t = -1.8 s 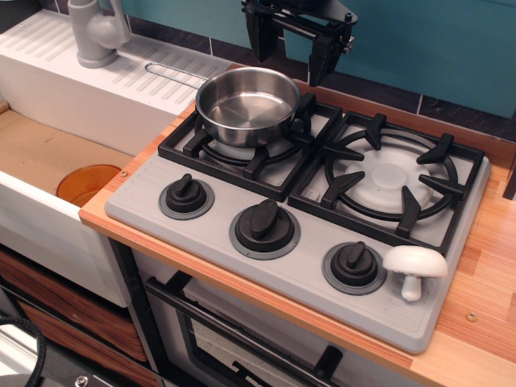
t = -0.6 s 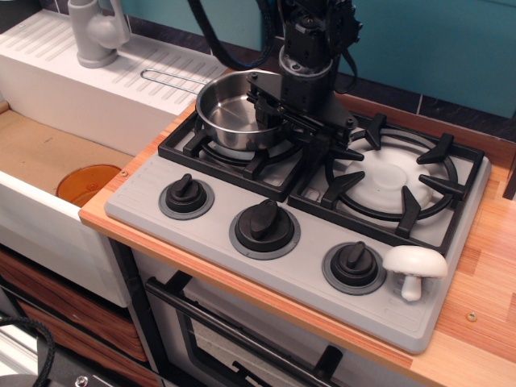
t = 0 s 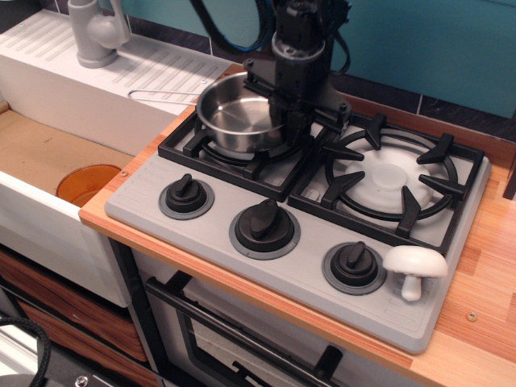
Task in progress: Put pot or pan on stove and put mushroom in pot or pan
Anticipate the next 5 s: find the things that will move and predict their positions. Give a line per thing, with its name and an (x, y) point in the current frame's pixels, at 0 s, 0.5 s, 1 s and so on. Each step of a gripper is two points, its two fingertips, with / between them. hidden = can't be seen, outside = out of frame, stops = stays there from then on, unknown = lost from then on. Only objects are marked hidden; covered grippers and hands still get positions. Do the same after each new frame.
steel pot with wire handle: (245, 111) (255, 79) (286, 59) (344, 81) (382, 104) (393, 131) (403, 158) (407, 169) stops
black robot gripper: (279, 132)/(293, 141) (286, 100)/(301, 109) (329, 83)/(341, 94) (385, 106)/(398, 117) (419, 127)/(441, 141) (420, 145)/(460, 168) (420, 164)/(479, 195) (414, 156)/(482, 191) (408, 140)/(478, 177) (391, 151)/(465, 188) (385, 187)/(459, 225)

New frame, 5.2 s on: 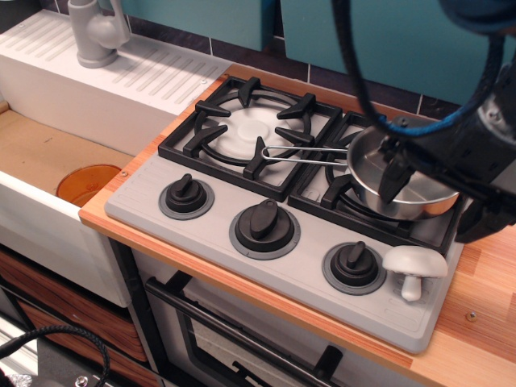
white toy mushroom: (414, 268) (414, 268) (414, 268) (415, 269) (419, 269) (423, 269) (418, 273) (431, 196) (395, 122) (380, 137) (383, 156)
black robot gripper: (385, 202)/(458, 241) (375, 231)/(446, 270) (388, 250)/(462, 286) (384, 258)/(456, 293) (384, 263)/(452, 296) (383, 268)/(448, 299) (373, 273)/(441, 305) (382, 200)/(456, 232) (354, 129)/(420, 156) (342, 124)/(409, 153) (345, 127)/(414, 156)

